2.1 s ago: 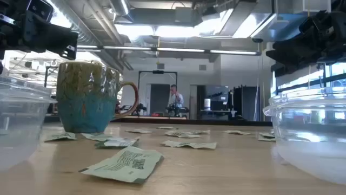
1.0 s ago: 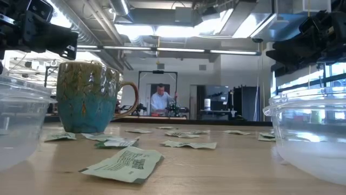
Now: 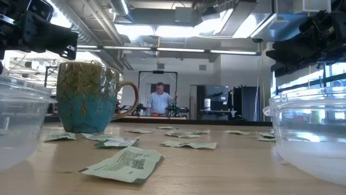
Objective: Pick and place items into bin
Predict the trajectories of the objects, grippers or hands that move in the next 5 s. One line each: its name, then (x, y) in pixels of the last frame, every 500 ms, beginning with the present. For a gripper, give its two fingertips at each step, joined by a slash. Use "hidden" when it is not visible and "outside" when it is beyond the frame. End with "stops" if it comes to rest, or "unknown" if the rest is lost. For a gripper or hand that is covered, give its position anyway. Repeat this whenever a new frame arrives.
robot's left gripper: (75, 36)/(69, 33) (75, 36)/(69, 33) (75, 36)/(69, 33) (75, 36)/(69, 33) (82, 33)/(78, 30) (95, 44)/(94, 42) (100, 45)/(100, 44) (83, 68)/(84, 67) (78, 91)/(79, 91) (69, 111)/(70, 111) (62, 122)/(63, 123)

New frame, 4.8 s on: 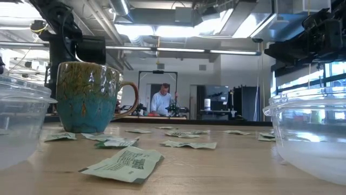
robot's left gripper: (63, 118)/(65, 119) (61, 124)/(63, 125) (61, 125)/(61, 125) (60, 125)/(61, 126) (59, 126)/(61, 126) (60, 126)/(60, 126) (58, 126)/(62, 127) (59, 126)/(62, 127) (61, 126)/(61, 126) (73, 108)/(73, 108) (91, 63)/(91, 63)

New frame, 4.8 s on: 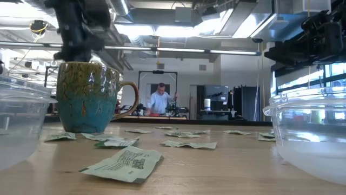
robot's left gripper: (82, 82)/(82, 82) (107, 28)/(107, 28) outside outside outside outside outside outside outside outside outside

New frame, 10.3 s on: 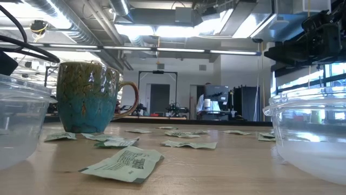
pale green sweetener packet: hidden hidden hidden (10, 23) (22, 11) (3, 53) (2, 64) (2, 69) hidden hidden hidden
robot's left gripper: outside outside outside (10, 33)/(10, 33) (22, 17)/(22, 16) outside outside outside (65, 36)/(63, 33) (75, 34)/(74, 33) (74, 8)/(74, 6)

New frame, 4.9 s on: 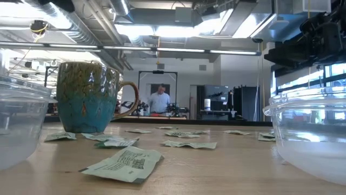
robot's left gripper: (72, 11)/(71, 9) (86, 4)/(86, 3) outside outside outside outside outside (96, 18)/(96, 18) (97, 25)/(97, 25) (97, 25)/(97, 25) (97, 28)/(97, 28)
robot's right gripper: (269, 52)/(265, 56) (267, 62)/(263, 65) (264, 64)/(260, 65) (262, 53)/(259, 55) (258, 52)/(257, 56) (253, 70)/(252, 73) (257, 59)/(253, 63) (291, 85)/(289, 90) (328, 116)/(326, 119) outside outside

